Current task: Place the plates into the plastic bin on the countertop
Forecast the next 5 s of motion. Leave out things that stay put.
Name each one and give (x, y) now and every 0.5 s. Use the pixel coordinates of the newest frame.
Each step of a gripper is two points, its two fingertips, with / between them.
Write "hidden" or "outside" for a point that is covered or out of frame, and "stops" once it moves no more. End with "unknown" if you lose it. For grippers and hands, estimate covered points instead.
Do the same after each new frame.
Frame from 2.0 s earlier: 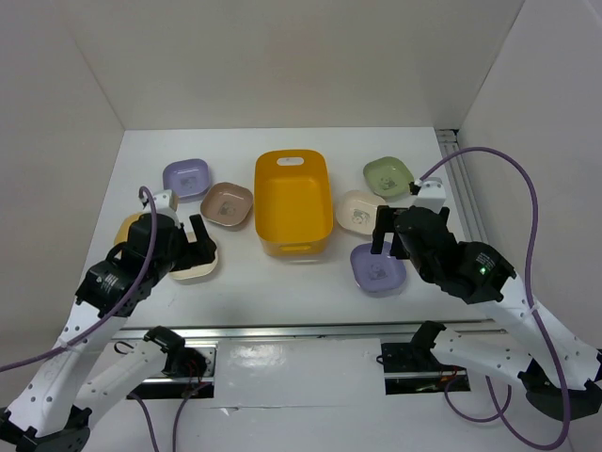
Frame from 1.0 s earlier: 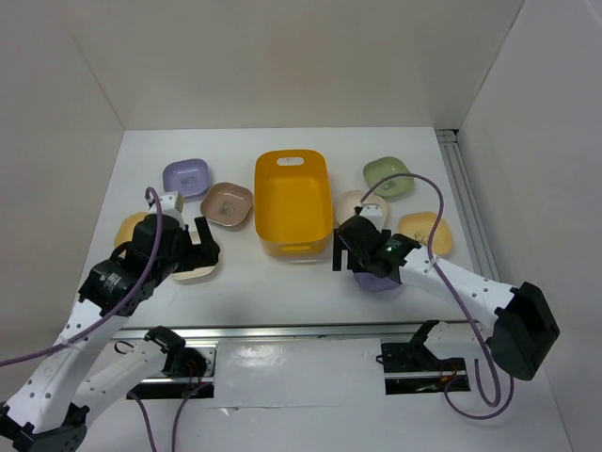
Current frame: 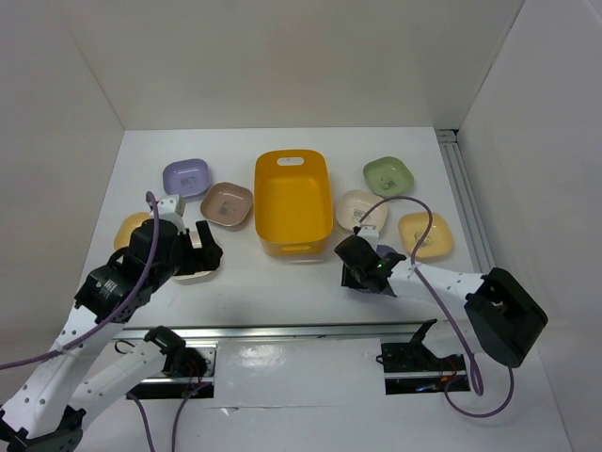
purple square plate: (377, 268) hidden hidden (338, 178) (299, 170) (298, 180) (294, 188) (291, 192) stops
cream square plate: (194, 256) (194, 256) (194, 256) (194, 256) (194, 256) (194, 256) (194, 256) (194, 256) (194, 256) (195, 259) (206, 239)
robot's left gripper: (187, 253)/(221, 250) (187, 253)/(220, 250) (187, 253)/(220, 250) (186, 253)/(219, 250) (186, 253)/(220, 250) (187, 253)/(220, 250) (187, 253)/(220, 250) (195, 256)/(228, 250) (204, 260)/(230, 249) (216, 260)/(225, 256) (219, 263)/(222, 262)
robot's right gripper: (345, 279)/(355, 280) (340, 295)/(343, 295) (342, 276)/(342, 276) (307, 183)/(307, 183) (285, 180)/(285, 180) (280, 185)/(280, 185) (263, 193)/(283, 185) (273, 194)/(308, 181) (303, 237)/(337, 222) (307, 243)/(341, 228) (304, 234)/(339, 221)

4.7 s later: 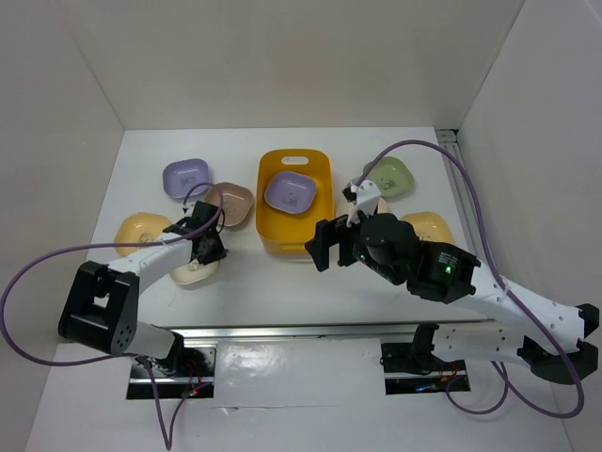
cream square plate: (195, 263) (216, 220) (255, 183) (299, 169) (296, 177) (293, 185) (293, 192) stops
cream square plate: (361, 212) (361, 212) (361, 212) (361, 212) (361, 212) (361, 212) (361, 212) (361, 212) (358, 212) (358, 211) (361, 187)
robot's left gripper: (217, 258)/(222, 256) (223, 244)/(223, 244) (280, 174)/(280, 174) (317, 186)/(317, 186) (312, 190)/(312, 190) (298, 187)/(303, 190) (295, 166)/(324, 178) (219, 213)/(254, 217) (190, 244)/(225, 246) (187, 252)/(222, 254) (185, 253)/(220, 255)
robot's right gripper: (306, 244)/(339, 229) (311, 225)/(348, 217) (342, 214)/(381, 212) (352, 214)/(391, 213) (355, 216)/(394, 214) (349, 220)/(388, 216) (348, 218)/(387, 217) (363, 214)/(392, 219) (362, 224)/(385, 228) (376, 224)/(376, 224) (398, 219)/(398, 219)

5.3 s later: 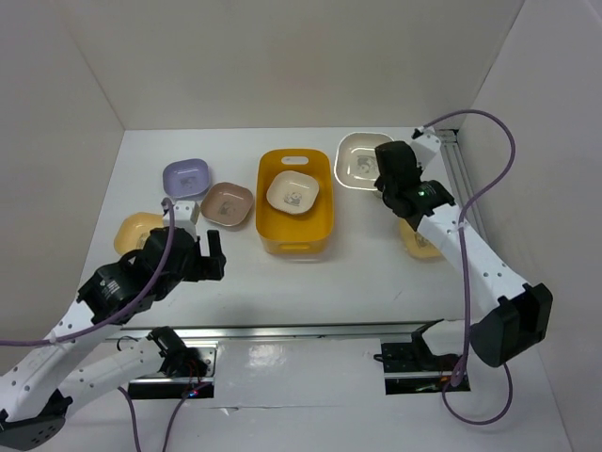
cream square plate: (363, 161) (316, 163) (297, 181) (293, 191) stops
green square plate: (388, 177) (388, 177) (388, 177) (388, 177) (388, 177) (388, 177) (388, 178) (374, 164) (334, 146) (303, 177) (298, 187)
robot's left gripper: (189, 256)/(224, 258) (190, 254)/(225, 254) (191, 254)/(226, 254) (192, 254)/(227, 255) (197, 247)/(231, 243) (190, 242)/(221, 233) stops
robot's right gripper: (390, 178)/(390, 178) (329, 179)/(329, 179) (320, 187)/(325, 190) (299, 174)/(330, 185) (383, 168)/(411, 179) (395, 174)/(421, 184) (413, 190)/(414, 191) (416, 175)/(416, 175) (353, 145)/(353, 145) (321, 166)/(321, 166) (314, 168)/(322, 168)

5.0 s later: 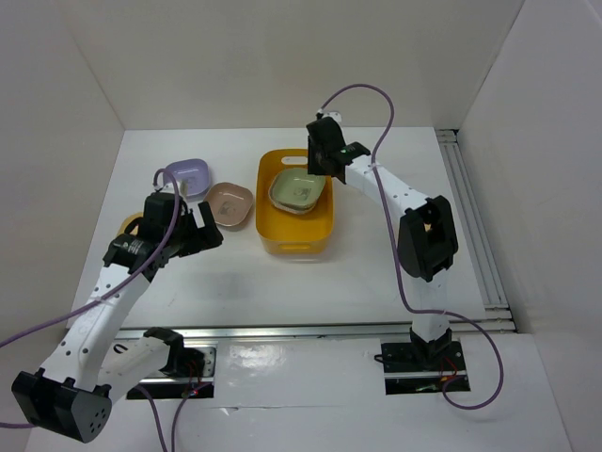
brown square plate: (227, 204) (227, 204) (227, 204) (229, 205) (233, 206) (222, 199) (237, 160) (286, 174) (295, 185) stops
robot's left gripper: (190, 245)/(221, 236) (190, 248)/(220, 234) (202, 236)/(225, 219) (205, 228)/(220, 215) (213, 217)/(213, 217) (195, 212)/(195, 212) (207, 165)/(207, 165) (264, 180)/(264, 180) (269, 195)/(282, 179) (219, 165)/(238, 139) (190, 150)/(216, 140)
robot's right gripper: (312, 168)/(323, 168) (274, 184)/(308, 176) (278, 254)/(307, 236) (272, 262)/(301, 243) (272, 260)/(302, 243) (273, 260)/(303, 243) (303, 235)/(338, 224) (318, 230)/(355, 223) (314, 238)/(350, 230) (311, 249)/(345, 239) (300, 262)/(331, 249)

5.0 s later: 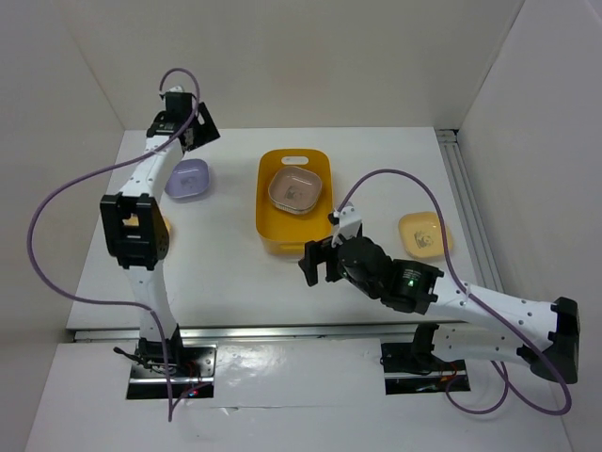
purple square plate: (186, 178) (186, 178) (187, 183) (228, 150) (284, 177) (289, 184) (295, 186) stops
yellow square plate: (425, 234) (425, 234) (425, 234) (425, 234) (425, 234) (425, 234) (425, 234) (425, 234) (425, 234) (422, 238) (413, 236)
robot's left gripper: (188, 148)/(214, 136) (199, 182)/(222, 175) (203, 171)/(203, 171) (244, 121)/(244, 121) (302, 159)/(302, 159) (303, 162)/(303, 162) (300, 175)/(320, 153) (262, 180)/(291, 163) (218, 245)/(250, 237) (189, 257)/(223, 250) (177, 264)/(209, 258)
robot's right gripper: (300, 261)/(331, 248) (301, 269)/(331, 256) (303, 264)/(334, 253) (324, 247)/(358, 243) (354, 228)/(388, 232) (345, 241)/(380, 241) (343, 241)/(379, 240) (387, 227)/(418, 239) (386, 233)/(415, 244) (390, 246)/(407, 253) (399, 239)/(401, 240)

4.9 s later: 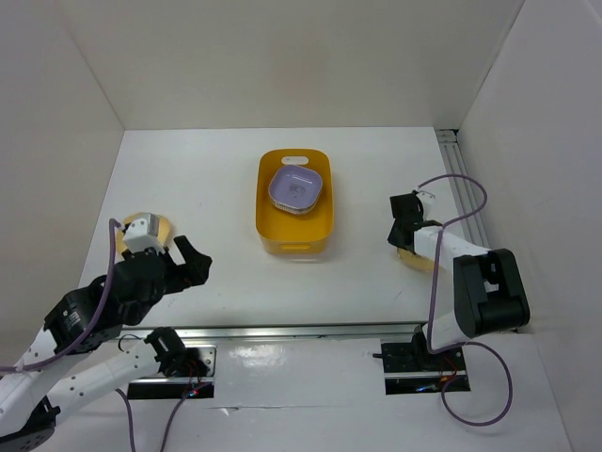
yellow square plate: (420, 248) (388, 192) (299, 168) (295, 180) (295, 182) stops
yellow square plate: (139, 234) (139, 234) (139, 234) (139, 234) (139, 234) (139, 234) (139, 234) (139, 234) (144, 235) (164, 224) (217, 197)
robot's left gripper: (177, 264)/(210, 258) (185, 263)/(219, 257) (183, 261)/(217, 254) (183, 261)/(217, 254) (183, 261)/(217, 254) (183, 267)/(216, 255) (171, 252)/(194, 229) (165, 217)/(183, 193) (159, 233)/(172, 212) (167, 217)/(167, 217) (231, 168)/(231, 168)
robot's right gripper: (399, 241)/(401, 242) (367, 178)/(368, 178) (273, 183)/(274, 183) (291, 202)/(291, 202) (286, 198)/(288, 194) (254, 202)/(272, 172) (260, 260)/(286, 230) (273, 284)/(298, 255) (278, 293)/(302, 264) (279, 291)/(304, 263) (308, 258)/(344, 246)

